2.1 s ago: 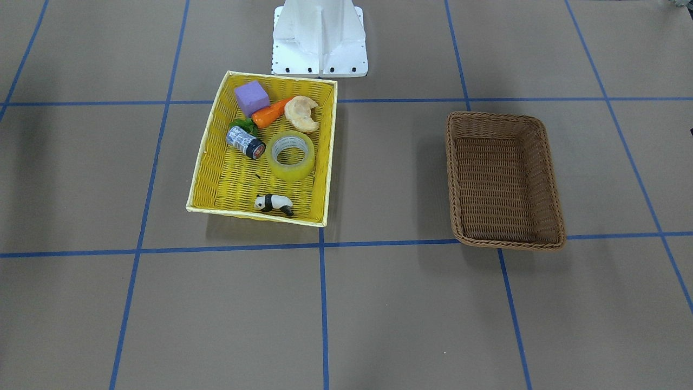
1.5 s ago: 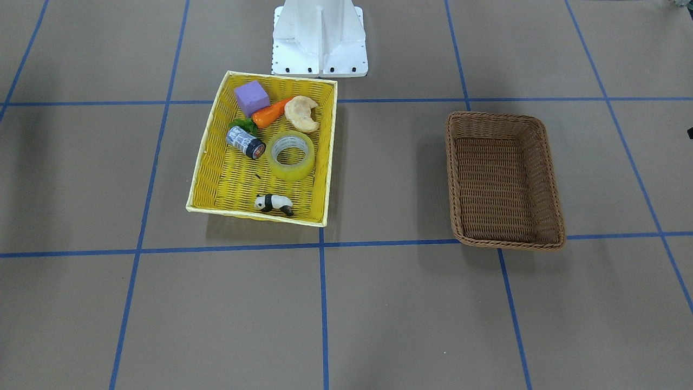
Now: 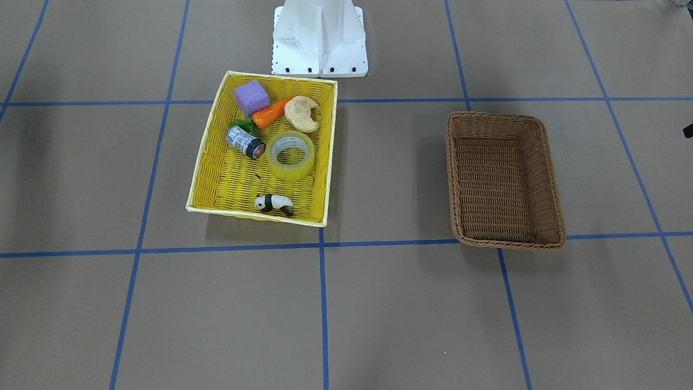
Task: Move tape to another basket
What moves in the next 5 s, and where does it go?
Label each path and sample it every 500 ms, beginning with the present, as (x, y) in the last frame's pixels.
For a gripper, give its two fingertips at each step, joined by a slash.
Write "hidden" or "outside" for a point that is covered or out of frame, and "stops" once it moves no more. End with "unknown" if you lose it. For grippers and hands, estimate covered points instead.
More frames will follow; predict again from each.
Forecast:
robot's left gripper: outside/(686, 136) outside/(686, 134) outside/(685, 127) outside/(686, 124) outside/(684, 118) stops
robot's right gripper: outside outside outside outside (78, 148)/(34, 169) (208, 127)/(171, 149) (277, 128)/(244, 149) (285, 143)/(257, 162) (287, 156)/(259, 175) (278, 164)/(267, 172) (272, 160)/(265, 165)

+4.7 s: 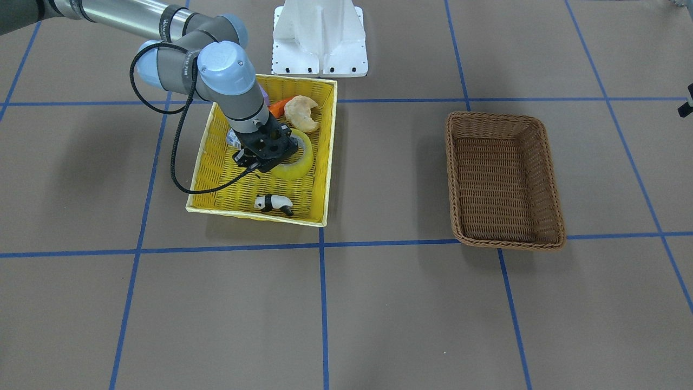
yellow tape roll: (291, 155) (298, 144) (307, 132) (317, 119) (326, 106) (329, 91) (331, 76) (334, 62) (340, 58) (345, 53) (352, 50)
robot's left gripper: outside/(682, 115) outside/(675, 115) (669, 145)/(634, 131) (599, 165)/(570, 154) (509, 148)/(486, 134) (420, 110)/(407, 91) (372, 71)/(367, 45) (360, 57)/(359, 30) (350, 51)/(349, 27) (343, 45)/(342, 28) (345, 38)/(345, 32)
robot's right gripper: (276, 164)/(269, 169) (274, 155)/(266, 160) (292, 141)/(284, 147) (305, 125)/(298, 131) (312, 119)/(307, 124) (322, 108)/(318, 114) (329, 83)/(326, 88) (327, 74)/(326, 79) (334, 70)/(333, 75) (338, 66)/(337, 71) (339, 57)/(334, 75)

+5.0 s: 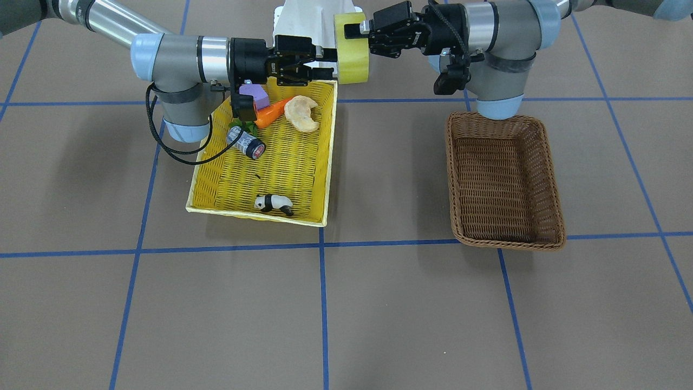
yellow tape roll: (351, 49) (388, 82) (459, 134) (521, 178) (535, 182) (525, 171) (514, 169) (510, 180) (505, 182) stops
robot's left gripper: (344, 38)/(345, 32) (378, 70)/(379, 63) (442, 139)/(441, 133) (511, 180)/(506, 176) (521, 184)/(513, 182) (497, 160)/(488, 161) (494, 171)/(485, 171) (493, 180)/(484, 180) (489, 185)/(480, 185) stops
robot's right gripper: (339, 57)/(335, 74) (297, 84)/(295, 109) (194, 157)/(179, 187) (84, 197)/(51, 224) (19, 211)/outside outside outside outside stops

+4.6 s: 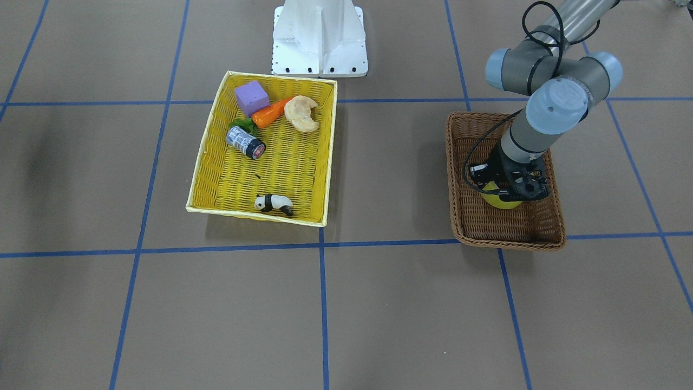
robot's left gripper: (489, 185)/(480, 186) (488, 185)/(478, 185) (498, 177)/(466, 177) (557, 159)/(514, 153) (690, 173)/(639, 161) outside outside outside/(692, 158) outside/(687, 157) outside/(680, 154) outside/(679, 148)

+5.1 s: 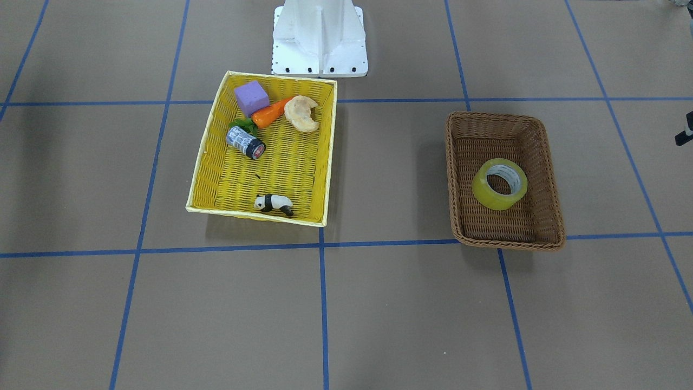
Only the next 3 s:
robot's left gripper: outside/(678, 143) outside/(672, 125) outside/(671, 125) outside/(672, 131) outside/(673, 133) outside/(673, 135) outside/(675, 139)

